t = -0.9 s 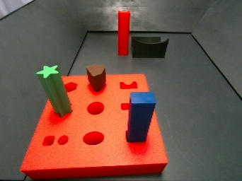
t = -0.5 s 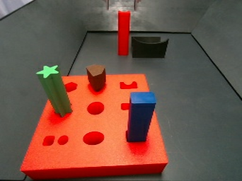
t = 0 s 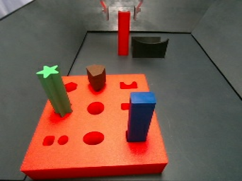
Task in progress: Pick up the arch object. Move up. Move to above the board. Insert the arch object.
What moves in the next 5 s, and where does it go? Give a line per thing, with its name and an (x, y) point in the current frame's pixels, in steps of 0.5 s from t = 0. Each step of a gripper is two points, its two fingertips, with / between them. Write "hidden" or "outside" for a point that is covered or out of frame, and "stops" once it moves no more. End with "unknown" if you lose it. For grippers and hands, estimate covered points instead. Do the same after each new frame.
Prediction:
red arch peg: (124, 33) (124, 33) (123, 33) (120, 32) (118, 32) (117, 22) (116, 9) (115, 1) stops
robot gripper: (108, 20)/(135, 20) (107, 24)/(134, 24) (107, 26)/(132, 27) (109, 26)/(129, 26) (110, 25)/(125, 25) (110, 13)/(125, 13) outside outside outside outside outside

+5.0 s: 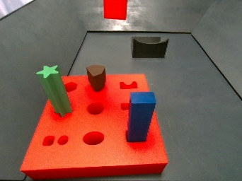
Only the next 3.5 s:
red arch peg: (116, 0) (129, 0) (130, 22) (129, 39) (130, 47) (129, 54) (133, 59) (131, 72)
robot gripper: outside outside (118, 5)/(145, 6) (115, 32)/(142, 32) (118, 40)/(143, 40) (117, 47)/(142, 47) (121, 53)/(145, 52) (120, 66)/(143, 66)

